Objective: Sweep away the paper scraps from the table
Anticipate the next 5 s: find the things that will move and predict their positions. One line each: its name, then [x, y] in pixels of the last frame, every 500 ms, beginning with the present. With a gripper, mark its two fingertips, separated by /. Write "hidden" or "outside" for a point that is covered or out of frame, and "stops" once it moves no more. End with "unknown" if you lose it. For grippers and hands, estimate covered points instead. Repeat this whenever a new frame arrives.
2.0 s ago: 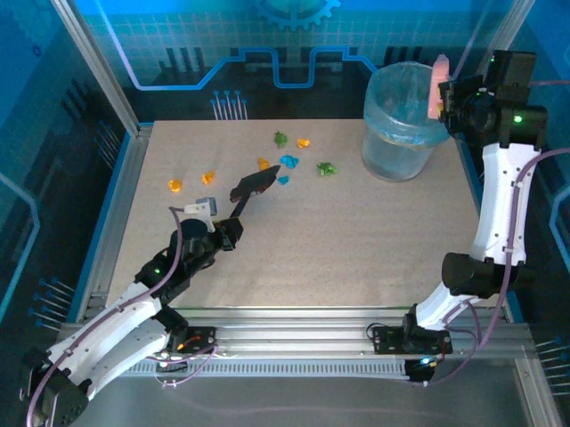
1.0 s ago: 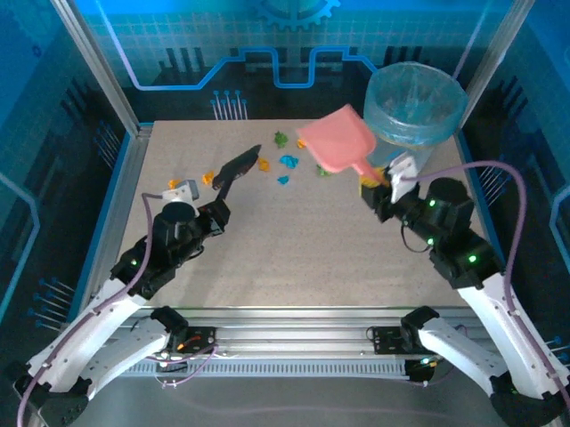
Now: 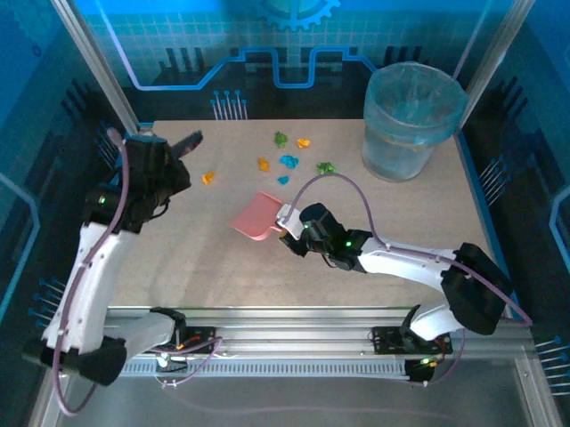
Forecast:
dark hand brush: [178, 151] [195, 161] [205, 167] [211, 170] [220, 176] [231, 182] [241, 189] [246, 192] [237, 189] [169, 165] [170, 168]
orange paper scrap: [208, 177] [208, 177] [210, 178] [213, 178] [222, 184] [234, 192] [246, 201] [252, 204] [256, 206] stops
orange paper scrap: hidden [175, 185] [175, 185] [175, 185] [175, 185] [175, 185] [175, 185] hidden hidden [175, 185] [187, 185]
robot's left gripper: [170, 175]/[180, 170] [194, 176]/[203, 172] [192, 164]/[201, 160] [199, 167]/[207, 163] [210, 179]/[217, 174] [220, 196]/[227, 191] [222, 189]/[229, 184] [228, 196]/[236, 191] [222, 198]/[230, 193] [162, 166]/[169, 158] [147, 170]/[153, 163]

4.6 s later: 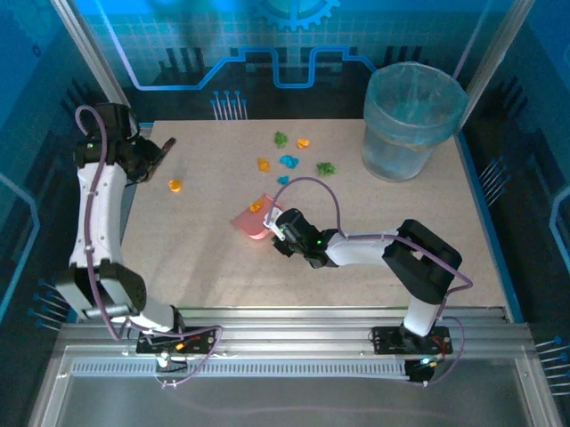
pink dustpan: [258, 217] [258, 217] [258, 217] [258, 217] [258, 217] [258, 216] [260, 217] [263, 217] [266, 218] [271, 197] [303, 180]
dark hand brush: [156, 160] [174, 169] [191, 179] [215, 190] [238, 201] [246, 202] [250, 198] [257, 193] [263, 189] [268, 149] [239, 137]
orange paper scrap: [256, 206] [256, 206] [256, 206] [256, 206] [262, 207] [266, 208] [267, 209] [268, 210] [269, 211] [278, 194] [319, 189]
orange paper scrap: [175, 185] [190, 185] [205, 186] [229, 193] [253, 206] [260, 209] [260, 210] [260, 211] [260, 212] [265, 193] [304, 187]
robot's left gripper: [151, 166]/[157, 159] [151, 171]/[157, 164] [177, 183]/[183, 176] [200, 197]/[207, 190] [225, 208]/[232, 204] [225, 209]/[233, 204] [223, 202]/[231, 197] [227, 200]/[234, 195] [233, 199]/[240, 194] [230, 170]/[235, 165] [209, 175]/[214, 170]
robot's right gripper: [278, 235]/[282, 230] [278, 235]/[282, 230] [278, 235]/[282, 230] [278, 235]/[282, 230] [277, 235]/[282, 229] [277, 235]/[282, 229] [280, 236]/[284, 231] [282, 238]/[287, 232] [288, 239]/[293, 233] [295, 225]/[301, 219] [324, 209]/[331, 205]

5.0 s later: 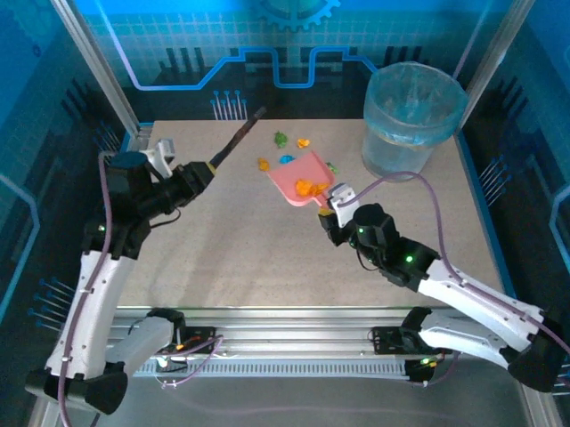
pink dustpan: [303, 180] [351, 136] [394, 98] [410, 86] [415, 79] [406, 79] [334, 98] [305, 167] [301, 214] [297, 214] [295, 213]
dark hand brush: [239, 137] [259, 171] [275, 198] [276, 198] [273, 196] [268, 194] [253, 192] [218, 188] [201, 176] [234, 157] [251, 156]
orange paper scrap: [319, 189] [365, 146] [402, 111] hidden hidden hidden hidden hidden hidden hidden hidden
orange paper scrap: [304, 187] [353, 142] [393, 107] hidden hidden hidden hidden hidden hidden hidden hidden
robot's left gripper: [208, 174]/[214, 169] [231, 216]/[237, 211] [249, 234]/[256, 233] [249, 230]/[256, 230] [247, 230]/[254, 229] [246, 230]/[252, 229] [239, 230]/[246, 228] [208, 230]/[215, 226] [192, 212]/[200, 206] [217, 168]/[226, 165] [243, 172]/[253, 171]
robot's right gripper: [323, 210]/[330, 205] [369, 166]/[378, 164] [398, 118]/[405, 121] [415, 98]/[418, 106] [416, 88]/[417, 97] [424, 85]/[425, 95] [362, 119]/[368, 118] [320, 205]/[326, 200] [321, 240]/[327, 235] [309, 233]/[315, 229] [310, 229]/[317, 226]

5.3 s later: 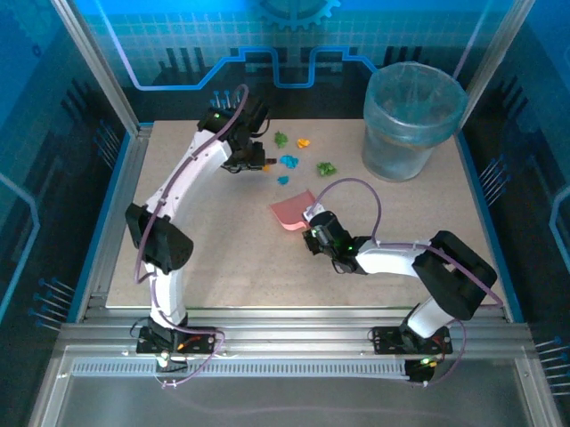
pink dustpan: [296, 211] [292, 209] [289, 209] [289, 208] [294, 209] [303, 211] [305, 210] [306, 210] [310, 213] [322, 209] [341, 189]
dark hand brush: [255, 163] [252, 160] [257, 170] [269, 185] [274, 189] [276, 177] [300, 182] [296, 197] [275, 188] [263, 188] [263, 185]
orange paper scrap: [265, 165] [265, 165] [274, 173] [287, 190] [298, 203] [308, 203] [311, 202] [310, 203] [314, 206] [328, 200] [351, 182]
small blue paper scrap: [283, 180] [283, 180] [286, 183] [297, 192] [309, 201] [320, 203] [322, 203] [321, 203] [326, 206] [339, 202] [361, 186]
robot's left gripper: [244, 167]/[254, 166] [243, 161]/[252, 160] [249, 171]/[258, 171] [262, 192]/[271, 192] [256, 193]/[266, 193] [260, 182]/[270, 183] [286, 184]/[295, 185] [279, 201]/[288, 202] [262, 197]/[271, 197] [242, 214]/[251, 213] [246, 218]/[254, 218]
robot's right gripper: [309, 231]/[315, 228] [306, 230]/[312, 227] [303, 230]/[309, 226] [304, 230]/[310, 226] [306, 228]/[312, 225] [317, 233]/[323, 230] [319, 232]/[325, 230] [319, 233]/[325, 231] [321, 235]/[327, 232] [335, 236]/[341, 234] [353, 226]/[360, 223]

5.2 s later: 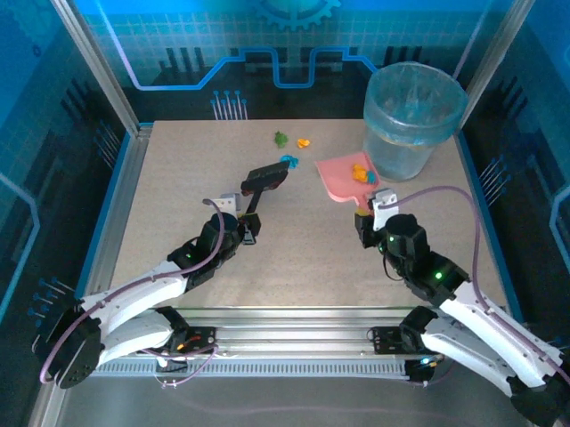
pink dustpan: [349, 178] [382, 129] [402, 94] [402, 86] [411, 89] [418, 78] [364, 77] [303, 167] [303, 196] [312, 203] [307, 201]
dark hand brush: [264, 181] [264, 181] [263, 181] [263, 182] [263, 183] [263, 183] [262, 183] [231, 185] [222, 159] [253, 136] [281, 129]
orange paper scrap: [360, 173] [392, 134] [412, 107] hidden hidden hidden hidden hidden hidden hidden hidden
small blue paper scrap: [370, 177] hidden [422, 108] hidden hidden hidden hidden hidden hidden hidden hidden
robot's left gripper: [247, 217]/[255, 216] [247, 217]/[255, 217] [247, 218]/[255, 217] [247, 218]/[255, 217] [247, 219]/[255, 218] [247, 219]/[255, 218] [247, 219]/[255, 218] [226, 219]/[234, 216] [210, 195]/[218, 190] [249, 152]/[258, 149] [277, 137]/[286, 135]
robot's right gripper: [360, 211]/[368, 208] [383, 155]/[393, 154] [412, 117]/[419, 120] [409, 95]/[412, 102] [415, 97]/[415, 106] [423, 92]/[423, 102] [387, 110]/[392, 113] [313, 205]/[319, 200] [320, 222]/[327, 218] [323, 223]/[330, 221] [318, 223]/[325, 221]

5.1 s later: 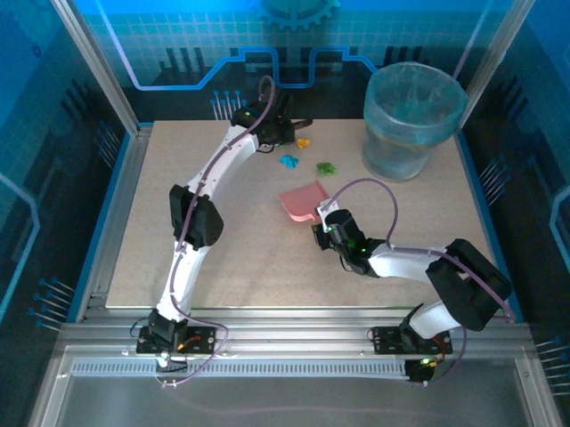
pink dustpan: [305, 201] [298, 203] [292, 205] [288, 206] [284, 207] [283, 208] [284, 208] stops
dark hand brush: [289, 127] [290, 139] [285, 156] [279, 175] [276, 181] [279, 175] [288, 194] [285, 201] [275, 202] [265, 206] [273, 207]
green paper scrap: hidden hidden hidden hidden [272, 187] [275, 184] [292, 201] [290, 207] [273, 209] [258, 204] [265, 203]
large blue paper scrap: [289, 161] [289, 161] [289, 166] [289, 172] stops
orange paper scrap: [303, 142] [303, 142] [301, 147] [299, 153] stops
robot's left gripper: [279, 138]/[287, 137] [279, 146]/[288, 145] [267, 162]/[276, 160] [261, 181]/[269, 179] [255, 191]/[264, 188] [256, 187]/[265, 184] [269, 201]/[277, 199] [266, 207]/[274, 205] [247, 208]/[256, 206] [239, 216]/[247, 213] [247, 215]/[256, 212]
robot's right gripper: [317, 224]/[323, 222] [311, 225]/[317, 222] [308, 226]/[314, 223] [304, 227]/[310, 224] stops

